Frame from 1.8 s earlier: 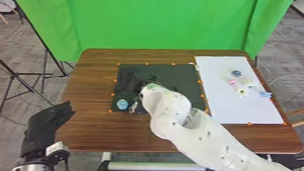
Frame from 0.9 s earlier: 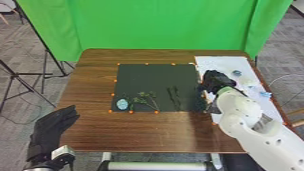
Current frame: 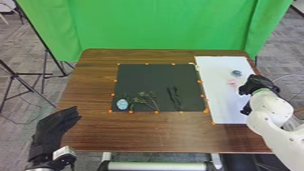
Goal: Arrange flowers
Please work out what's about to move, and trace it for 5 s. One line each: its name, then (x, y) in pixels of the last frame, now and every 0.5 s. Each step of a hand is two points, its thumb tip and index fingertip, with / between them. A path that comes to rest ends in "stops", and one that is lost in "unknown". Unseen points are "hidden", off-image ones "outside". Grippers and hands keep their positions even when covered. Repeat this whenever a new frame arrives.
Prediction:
white open-petal flower: hidden hidden hidden hidden hidden (170, 58) (143, 65) (128, 82) (128, 89) (129, 93) (129, 92)
left: (76, 107)/(81, 117) (77, 106)/(82, 115) (77, 106)/(82, 115) (78, 104)/(83, 114) (76, 105)/(81, 115) (72, 105)/(77, 115) (78, 102)/(82, 111) (83, 96)/(87, 106) (85, 92)/(89, 102) (87, 90)/(92, 100) (90, 90)/(94, 100)
right: (239, 93)/(247, 84) (238, 93)/(246, 85) (237, 95)/(243, 87) (236, 95)/(241, 88) (236, 88)/(239, 83) (197, 71)/(198, 64) (144, 70)/(145, 62) (129, 86)/(128, 79) (128, 92)/(128, 84) (130, 94)/(129, 86) (128, 92)/(127, 83)

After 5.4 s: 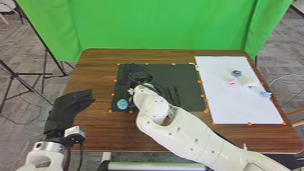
left: (91, 90)/(95, 101) (86, 93)/(90, 103) (87, 93)/(90, 102) (87, 93)/(91, 102) (87, 93)/(91, 103) (79, 98)/(83, 108) (76, 103)/(81, 113) (79, 106)/(84, 115) (82, 106)/(86, 116) stops
right: (122, 84)/(125, 74) (129, 94)/(129, 85) (129, 95)/(130, 86) (125, 95)/(126, 86) (119, 95)/(120, 84) (110, 89)/(117, 77) (161, 65)/(167, 54) (217, 79)/(223, 71) (239, 86)/(247, 77) (246, 91)/(253, 82) (252, 96)/(259, 87)

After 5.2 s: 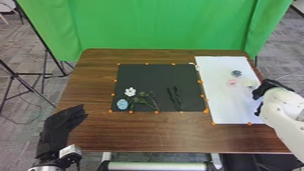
left: (83, 105)/(87, 115) (78, 104)/(81, 113) (73, 104)/(75, 112) (68, 107)/(70, 114) (65, 110)/(66, 118) (62, 108)/(63, 115) (63, 104)/(64, 112) (68, 101)/(69, 109) (70, 101)/(72, 108) (72, 101)/(73, 109) (73, 101)/(75, 109)
right: (254, 97)/(261, 89) (256, 95)/(261, 88) (258, 92)/(262, 87) (248, 82)/(252, 76) (222, 72)/(225, 66) (173, 84)/(173, 78) (139, 97)/(138, 89) (135, 103)/(134, 94) (140, 98)/(138, 90) (142, 94)/(140, 86) (145, 94)/(143, 86)

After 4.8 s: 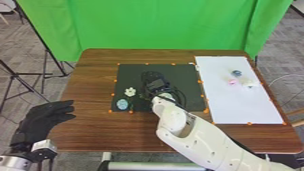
pink flower: (232, 82) (232, 82) (232, 82) (232, 82) hidden hidden hidden hidden hidden (184, 73) (154, 84)
left: (73, 101)/(75, 109) (73, 101)/(75, 109) (73, 101)/(75, 109) (66, 107)/(67, 115) (66, 108)/(67, 116) (70, 109)/(71, 116) (68, 102)/(70, 110) (70, 102)/(72, 110) (70, 104)/(72, 112) (71, 104)/(73, 112) (72, 103)/(74, 111)
right: (145, 94)/(143, 85) (145, 95)/(143, 87) (143, 95)/(142, 85) (143, 81)/(148, 69) (201, 78)/(204, 68) (216, 83)/(220, 74) (228, 85)/(233, 78) (226, 86)/(230, 80) (220, 79)/(223, 72) (182, 75)/(184, 67) (153, 87)/(154, 80)

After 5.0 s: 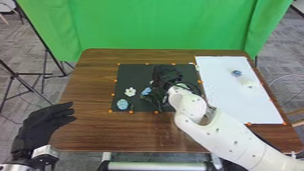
pink flower: (154, 84) (154, 87) (156, 88) hidden hidden (156, 91) stops
left: (72, 103)/(74, 111) (76, 102)/(78, 110) (76, 102)/(78, 110) (76, 102)/(78, 110) (77, 103)/(79, 111) (77, 104)/(79, 112) (76, 108)/(78, 116) stops
right: (153, 87)/(154, 80) (154, 90)/(153, 83) (156, 91)/(156, 84) (156, 92)/(157, 85) (155, 93)/(155, 85) (153, 89)/(154, 79) (159, 78)/(163, 67) (210, 72)/(216, 62) (237, 79)/(243, 70) (242, 87)/(246, 79) (246, 87)/(248, 80)

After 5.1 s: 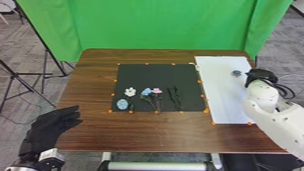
large cream-white flower: hidden hidden hidden hidden (173, 72) hidden (173, 85) stops
left: (78, 106)/(80, 114) (78, 106)/(80, 114) (77, 106)/(79, 114) (78, 104)/(79, 112) (80, 98)/(82, 105) (81, 97)/(82, 105) (81, 97)/(83, 105) (81, 97)/(83, 105) (80, 102)/(82, 110) (79, 104)/(80, 112) (79, 105)/(81, 113)
right: (247, 86)/(249, 80) (246, 85)/(248, 78) (216, 71)/(218, 64) (188, 63)/(188, 55) (170, 74)/(169, 66) (171, 83)/(169, 75) (170, 84)/(169, 76) (165, 78)/(169, 68) (169, 74)/(174, 62) (201, 68)/(206, 59) (222, 77)/(228, 68)

